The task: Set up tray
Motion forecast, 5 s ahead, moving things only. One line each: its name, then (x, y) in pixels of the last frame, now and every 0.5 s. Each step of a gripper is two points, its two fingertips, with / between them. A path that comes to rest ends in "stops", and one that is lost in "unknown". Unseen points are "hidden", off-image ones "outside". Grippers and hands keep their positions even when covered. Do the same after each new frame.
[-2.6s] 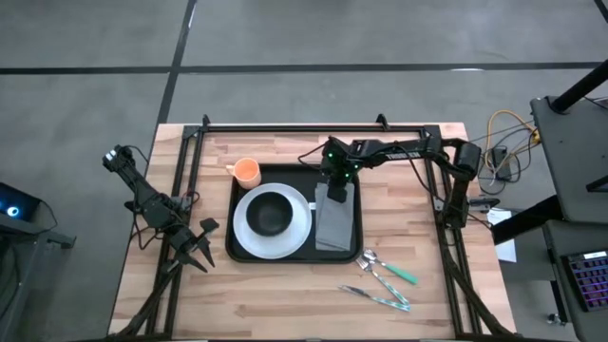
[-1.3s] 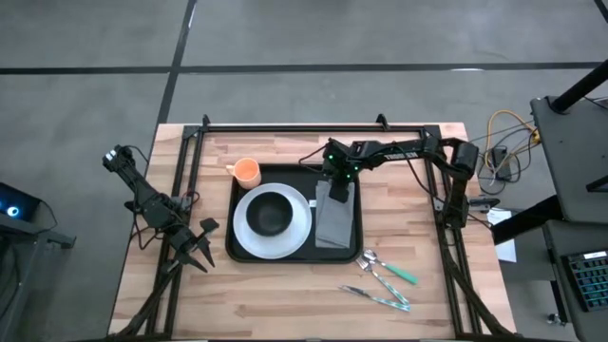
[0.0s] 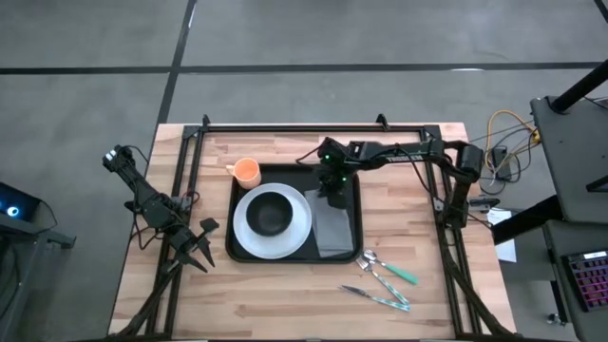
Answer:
robot's right gripper: (318, 196)/(318, 196) (314, 201)/(314, 195) (320, 191)/(322, 178) (310, 184)/(315, 172) (306, 195)/(312, 186) (345, 229)/(352, 217) (324, 229)/(328, 215) (325, 226)/(326, 212) (329, 224)/(332, 211) (334, 223)/(339, 211) (337, 222)/(342, 210)

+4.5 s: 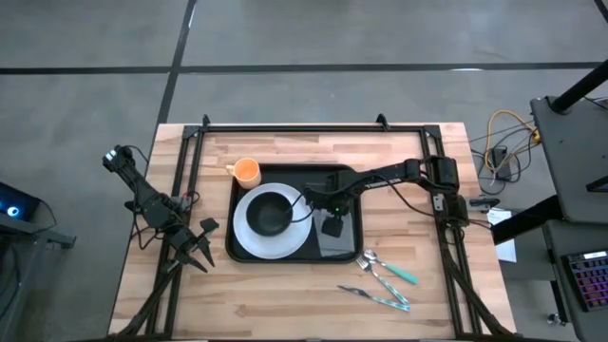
robot's right gripper: (334, 223)/(339, 211) (337, 222)/(342, 210) (336, 218)/(343, 206) (350, 242)/(358, 231) (368, 250)/(380, 240) (372, 280)/(384, 271) (375, 288)/(385, 277) (378, 287)/(387, 275) (384, 286)/(394, 276) (385, 286)/(394, 277) (392, 288)/(393, 287)

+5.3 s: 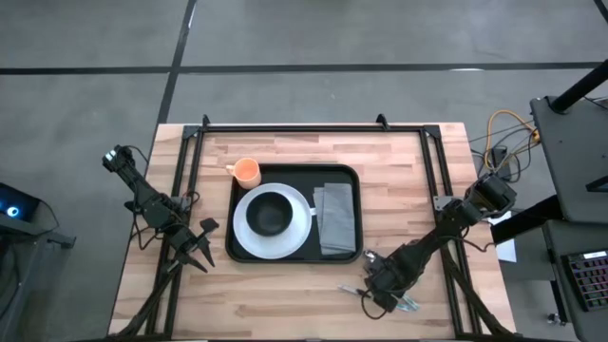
fork with patterned handle: (392, 287) (378, 273) (364, 259) (351, 247) (343, 233) (339, 222) stops
robot's right gripper: (397, 293)/(397, 293) (379, 297)/(379, 297) (362, 275)/(362, 274) (351, 248)/(351, 248) (343, 236)/(344, 236) (337, 224)/(337, 224) (338, 223)/(338, 223) (337, 223)/(340, 223) (334, 222)/(337, 222) (332, 220)/(335, 220) (334, 225)/(337, 225)

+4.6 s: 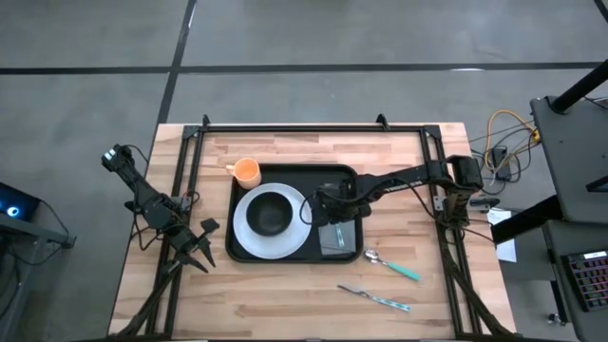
robot's right gripper: (332, 221)/(335, 220) (333, 228)/(336, 227) (332, 227)/(333, 227) (323, 222)/(323, 222) (331, 229)/(332, 229) (333, 228)/(337, 228) (333, 228)/(338, 228) (336, 228)/(342, 228) (334, 227)/(341, 227) (333, 225)/(340, 225) (335, 234)/(340, 231)

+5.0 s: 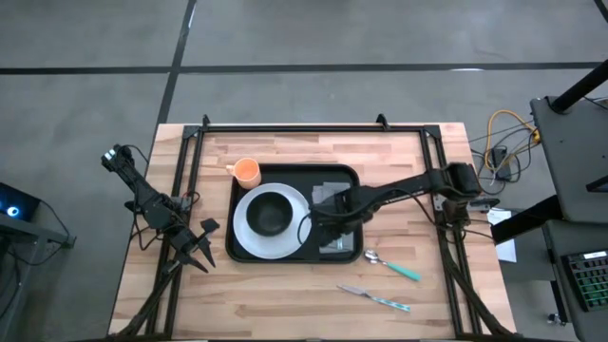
spoon with teal handle: (392, 266) (392, 266) (392, 266) (392, 266) (392, 266) (392, 266) (393, 263) (391, 255) (378, 240) (351, 228) (331, 223)
robot's right gripper: (335, 234)/(340, 231) (344, 250)/(346, 247) (372, 250)/(375, 246) (387, 259)/(391, 254) (391, 265)/(396, 256) (393, 271)/(397, 262) (395, 269)/(396, 267) (395, 262)/(396, 261) (382, 245)/(384, 244) (350, 230)/(352, 230) (327, 226)/(329, 226)

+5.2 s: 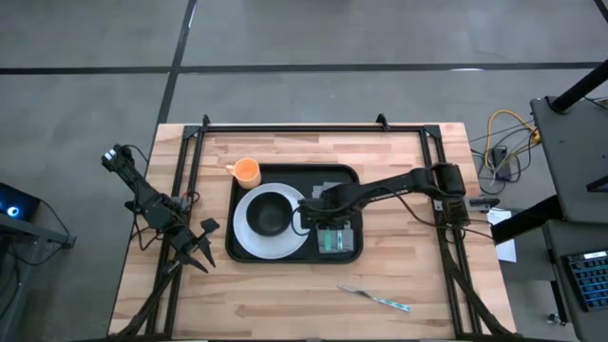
robot's right gripper: (325, 226)/(328, 226) (327, 224)/(329, 224) (328, 225)/(330, 225) (325, 221)/(330, 222) (325, 219)/(331, 219) (320, 233)/(325, 231) (321, 263)/(325, 259) (338, 290)/(340, 286) (350, 313)/(351, 307) (335, 325)/(335, 320) (373, 305)/(375, 297)

